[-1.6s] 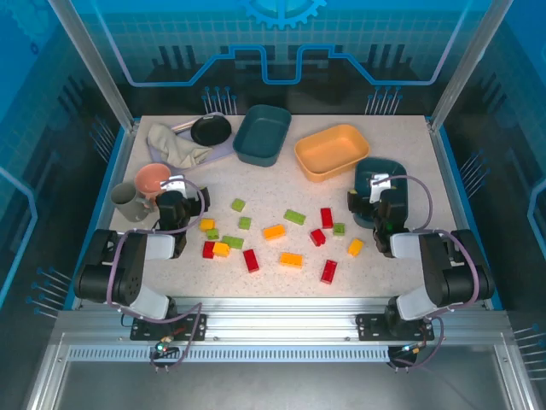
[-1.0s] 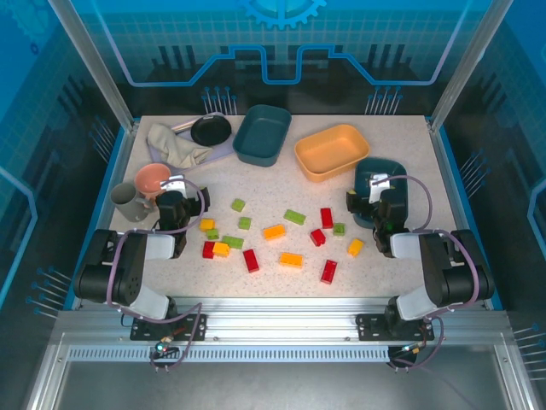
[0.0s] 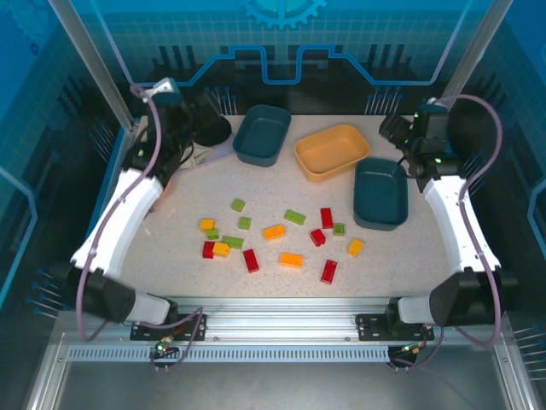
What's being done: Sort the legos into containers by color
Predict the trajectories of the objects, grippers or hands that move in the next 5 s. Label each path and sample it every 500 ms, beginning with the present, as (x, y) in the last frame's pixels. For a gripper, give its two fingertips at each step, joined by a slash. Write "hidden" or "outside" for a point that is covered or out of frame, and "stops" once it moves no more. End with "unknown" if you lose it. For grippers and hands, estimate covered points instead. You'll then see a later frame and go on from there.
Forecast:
dark teal container: (262, 135) (262, 135) (262, 135) (262, 135) (263, 137) (266, 148) (263, 164) (256, 168) (253, 163) stops
orange container: (332, 152) (332, 152) (332, 152) (331, 153) (330, 157) (327, 160) (319, 162) (308, 165) (304, 166) stops
dark teal container: (381, 194) (381, 194) (381, 194) (380, 194) (379, 191) (377, 184) (372, 181) (365, 182) stops
robot's left gripper: (180, 117)/(209, 101) (224, 153)/(243, 144) (224, 159)/(243, 149) (229, 163)/(248, 153) (236, 163)/(250, 155) (247, 182)/(258, 177) (248, 199)/(258, 192) (253, 207)/(263, 198) (250, 191)/(265, 178) (261, 189)/(281, 178) (278, 217)/(299, 211)
robot's right gripper: (390, 122)/(413, 136) (352, 172)/(372, 184) (342, 165)/(362, 179) (344, 163)/(359, 174) (351, 164)/(355, 167) (353, 159)/(355, 160) (341, 161)/(343, 162) (329, 163)/(332, 164) (323, 160)/(339, 166) (350, 197)/(369, 206) (347, 242)/(363, 250)

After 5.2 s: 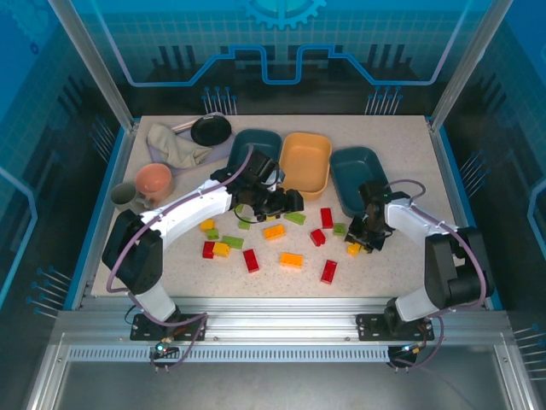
small yellow lego brick: (355, 247) (357, 245) (358, 242) (360, 241) (362, 233) (365, 196) (365, 193) (364, 199) (364, 198) hidden hidden
robot's left gripper: (280, 216)/(300, 210) (287, 200)/(307, 193) (285, 199)/(305, 193) (276, 224)/(296, 218) (277, 223)/(297, 216) (297, 186)/(318, 179) (299, 190)/(320, 182) (293, 194)/(314, 186) (221, 224)/(244, 209) (192, 264)/(205, 240) (205, 259)/(212, 238)
robot's right gripper: (351, 244)/(359, 248) (362, 190)/(365, 191) (354, 218)/(376, 223) (350, 238)/(367, 243) (355, 235)/(364, 237) (361, 181)/(369, 184) (354, 191)/(374, 196) (347, 201)/(366, 210) (320, 183)/(342, 185) (282, 218)/(301, 212) (279, 220)/(298, 215)

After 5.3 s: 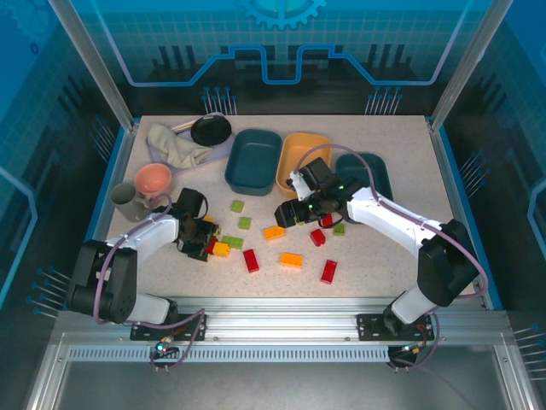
small red lego brick: (210, 245) (201, 261) (199, 265) (198, 265) (201, 265) (207, 265) (207, 266) (226, 199) (249, 166) (255, 168) (255, 168)
robot's left gripper: (208, 255)/(214, 238) (195, 269)/(202, 253) (183, 262)/(201, 245) (185, 272)/(209, 262) (196, 261)/(216, 251) (200, 267)/(213, 260) (202, 265)/(211, 261) (215, 204)/(224, 200) (250, 157)/(258, 154) (248, 169)/(265, 162) (257, 166)/(279, 154)
robot's right gripper: (279, 220)/(298, 215) (279, 220)/(297, 215) (278, 221)/(296, 216) (276, 222)/(294, 217) (276, 222)/(294, 218) (275, 228)/(291, 223) (268, 231)/(281, 227) (276, 202)/(291, 199) (300, 162)/(318, 165) (306, 188)/(326, 188) (334, 232)/(354, 234)

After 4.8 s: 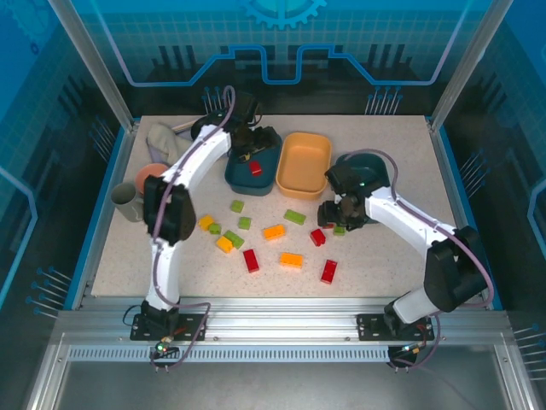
small green lego brick: (339, 229) (339, 229) hidden hidden hidden hidden hidden (305, 173) stops
long red lego brick: (251, 261) (251, 261) (251, 261) (251, 261) (251, 261) (251, 261) (251, 261) (253, 260) (248, 180) (245, 172) (243, 174)
robot's left gripper: (252, 156)/(273, 146) (250, 198)/(271, 187) (247, 208)/(267, 196) (246, 207)/(266, 196) (243, 193)/(264, 180) (230, 239)/(251, 227) (236, 261)/(258, 250) (248, 263)/(256, 260) (245, 182)/(253, 178) (241, 172)/(249, 169) (237, 175)/(253, 168)
robot's right gripper: (325, 222)/(345, 222) (333, 230)/(350, 233) (334, 232)/(345, 234) (332, 232)/(341, 232) (298, 171)/(306, 171) (296, 173)/(311, 174) (288, 186)/(305, 184) (299, 224)/(314, 221) (297, 215)/(313, 210) (296, 216)/(313, 210) (287, 244)/(303, 230)

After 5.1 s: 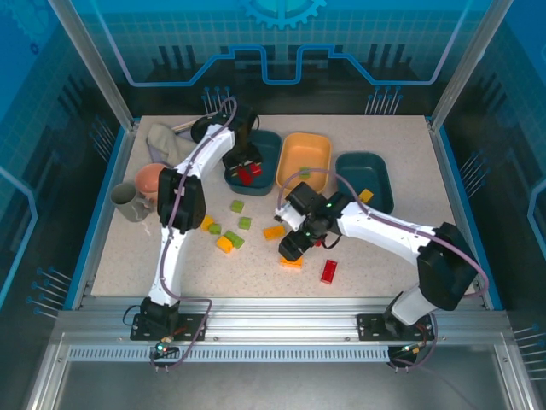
long yellow lego brick: (291, 260) (291, 260) (294, 258) (338, 206) (356, 184) (356, 184) (356, 184) (356, 184) (356, 184) (356, 184) hidden
small red lego brick: (317, 237) (317, 237) (317, 237) (317, 237) (317, 237) (317, 237) (317, 237) (317, 237) (313, 237) (282, 200) hidden
robot's left gripper: (237, 173)/(254, 166) (225, 185)/(242, 170) (222, 225)/(240, 211) (241, 233)/(261, 224) (263, 227)/(283, 221) (272, 228)/(292, 224) (290, 228)/(312, 226) (304, 242)/(327, 240) (308, 241)/(318, 241) (281, 206)/(290, 204) (254, 154)/(261, 150)
robot's right gripper: (286, 252)/(302, 236) (286, 265)/(297, 247) (289, 261)/(294, 254) (326, 200)/(333, 198) (355, 179)/(361, 181) (347, 171)/(364, 175) (331, 194)/(350, 194) (354, 223)/(378, 224) (348, 229)/(371, 229) (324, 216)/(344, 212) (292, 192)/(310, 188)

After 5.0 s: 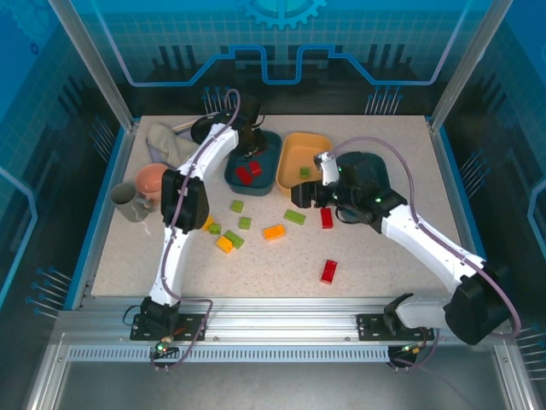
long green lego brick: (294, 217) (294, 217) (294, 217) (295, 218) (295, 219) hidden (295, 180) (294, 184) hidden hidden hidden
robot's left gripper: (254, 154)/(261, 150) (250, 160)/(263, 153) (241, 156)/(259, 145) (226, 186)/(244, 173) (224, 200)/(244, 187) (222, 219)/(241, 206) (234, 214)/(254, 202) (251, 219)/(271, 209) (299, 219)/(321, 215) (316, 225)/(335, 224) (319, 221)/(327, 221)
robot's right gripper: (292, 192)/(310, 188) (285, 202)/(303, 195) (290, 221)/(304, 210) (291, 223)/(303, 212) (292, 222)/(297, 217) (287, 211)/(293, 206) (294, 177)/(300, 175) (288, 184)/(302, 181) (325, 199)/(342, 197) (350, 223)/(370, 224) (352, 222)/(371, 225)

